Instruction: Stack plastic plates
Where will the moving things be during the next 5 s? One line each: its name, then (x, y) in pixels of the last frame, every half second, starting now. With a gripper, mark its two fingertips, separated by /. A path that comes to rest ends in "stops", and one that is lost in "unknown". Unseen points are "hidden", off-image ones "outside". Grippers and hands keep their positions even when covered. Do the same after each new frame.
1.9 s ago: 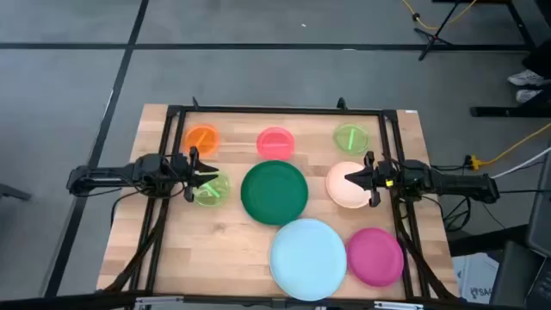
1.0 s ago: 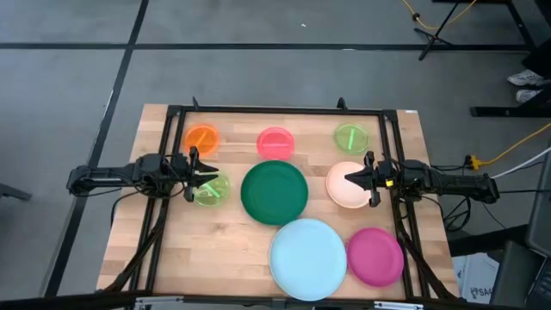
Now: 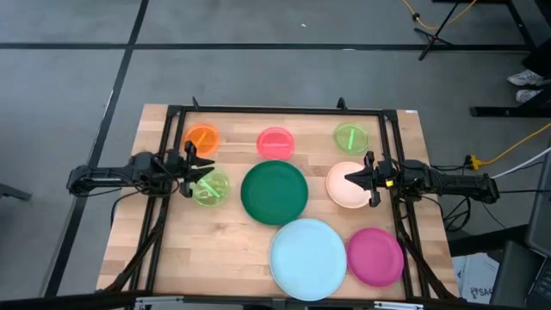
robot's left gripper: (215, 163)/(214, 168) (215, 152)/(216, 157) (232, 152)/(233, 157) (256, 162)/(257, 166) (266, 161)/(267, 166) (256, 156)/(259, 162) (247, 165)/(252, 170) (249, 174)/(253, 179) (252, 176)/(253, 177) (255, 173)/(255, 173) (258, 168)/(258, 169)
robot's right gripper: (345, 178)/(345, 178) (346, 170)/(346, 170) (349, 162)/(349, 162) (344, 166)/(344, 166) (334, 174)/(334, 174) (328, 178)/(328, 178) (325, 180)/(325, 180) (325, 184)/(325, 184) stops

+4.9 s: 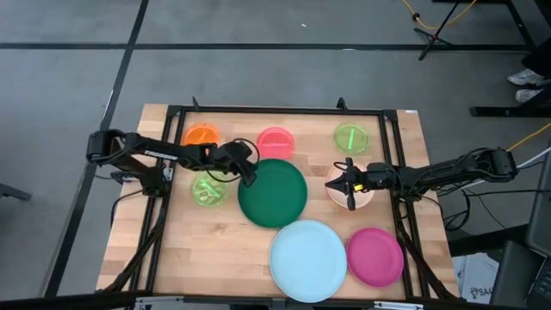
dark green plate: (272, 193) (280, 210) (288, 226) (297, 244) (303, 255) stops
robot's left gripper: (257, 167)/(257, 167) (267, 177)/(267, 178) (281, 195)/(281, 196) (292, 214)/(292, 215) (296, 219)/(296, 220) (297, 219)/(297, 220) (295, 217)/(296, 222) (294, 212)/(294, 219) (292, 215)/(292, 222) stops
robot's right gripper: (326, 185)/(326, 185) (326, 185)/(326, 185) (326, 184)/(326, 184) (326, 184)/(326, 184) (327, 185)/(327, 185) (327, 185)/(327, 185) (327, 185)/(327, 185) (331, 213)/(331, 212) (340, 243)/(340, 243) (344, 276)/(344, 276) (346, 281)/(346, 281)

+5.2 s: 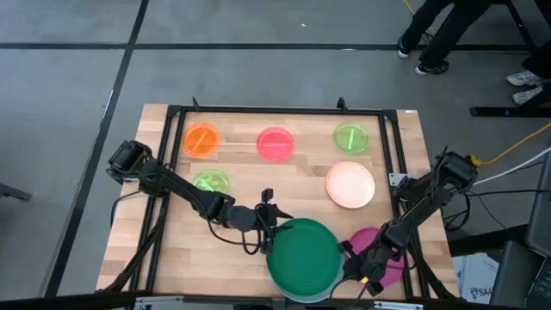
dark green plate: (304, 257) (296, 252) (281, 244) (268, 238) (267, 237) (267, 236) (270, 228) (275, 216) (279, 203) stops
light blue plate: (307, 261) (299, 256) (284, 247) (272, 240) (271, 240) (272, 240) (275, 233) (279, 220) (284, 208) stops
robot's left gripper: (293, 218)/(293, 226) (292, 220)/(293, 228) (291, 220)/(291, 228) (269, 256)/(267, 263) (246, 282)/(245, 289) (246, 273)/(245, 280) (250, 262)/(250, 269) (257, 242)/(258, 249) (258, 231)/(259, 237) (255, 228)/(256, 234) (269, 221)/(270, 228)
robot's right gripper: (343, 279)/(343, 279) (336, 274)/(336, 274) (320, 255)/(320, 255) (309, 235)/(309, 235) (309, 232)/(309, 232) (310, 232)/(310, 232) (310, 228)/(310, 228) (318, 215)/(318, 215) (320, 209)/(320, 209) (324, 204)/(324, 204) (354, 225)/(354, 225)

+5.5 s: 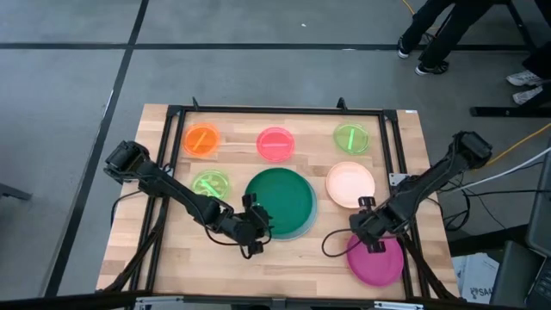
magenta plate: (375, 257) (375, 258) (357, 256) (336, 246) (314, 228) (293, 201) (280, 196) (279, 198) stops
robot's left gripper: (272, 218)/(273, 225) (272, 218)/(273, 225) (269, 221)/(270, 228) (264, 222)/(265, 229) (259, 217)/(260, 224) (259, 214)/(260, 221) (260, 210)/(261, 217) (262, 209)/(263, 216) (262, 207)/(264, 214) (266, 208)/(268, 216) (270, 206)/(272, 213)
robot's right gripper: (361, 233)/(360, 225) (360, 233)/(358, 226) (353, 227)/(353, 227) (333, 218)/(333, 218) (319, 202)/(319, 202) (299, 173)/(299, 173) (287, 172)/(288, 172) (287, 174)/(287, 173) (290, 169)/(292, 163) (322, 186)/(323, 178) (335, 201)/(335, 194)

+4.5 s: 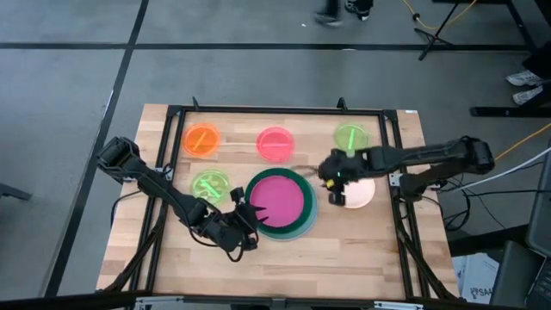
pale pink plate: (350, 184) (350, 184) (350, 184) (350, 184) (350, 184) (349, 182) (349, 180) (342, 180) (335, 179) (324, 178) (307, 185)
robot's left gripper: (266, 208)/(268, 216) (270, 206)/(272, 213) (287, 213)/(288, 221) (293, 217)/(293, 225) (290, 215)/(290, 222) (290, 215)/(290, 222) (290, 215)/(290, 222) (290, 215)/(290, 222) (290, 216)/(290, 223) (287, 223)/(287, 231) (287, 225)/(287, 232)
robot's right gripper: (322, 186)/(323, 178) (335, 201)/(335, 194) (341, 198)/(342, 191) (342, 194)/(343, 187) (339, 205)/(339, 198) (340, 206)/(341, 199) (342, 202)/(342, 201) (342, 201)/(342, 200) (336, 200)/(336, 200) (329, 200)/(329, 200) (320, 207)/(320, 206)

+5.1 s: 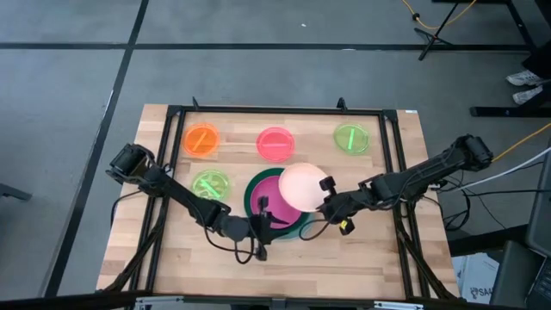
pale pink plate: (304, 187) (286, 199) (280, 191) (280, 195) stops
robot's left gripper: (289, 224)/(289, 232) (283, 219)/(284, 227) (283, 220)/(284, 228) (283, 221)/(284, 229) (283, 221)/(284, 229) (282, 220)/(283, 228) (283, 218)/(284, 226) (281, 219)/(282, 227) (271, 219)/(272, 227) (242, 218)/(244, 225) (221, 211)/(223, 217)
robot's right gripper: (318, 209)/(317, 209) (302, 219)/(302, 219) (294, 213)/(293, 213) (293, 217)/(293, 217) (294, 216)/(294, 216) (295, 220)/(293, 213) (302, 225)/(298, 217) (321, 221)/(318, 212) (331, 214)/(329, 205) stops

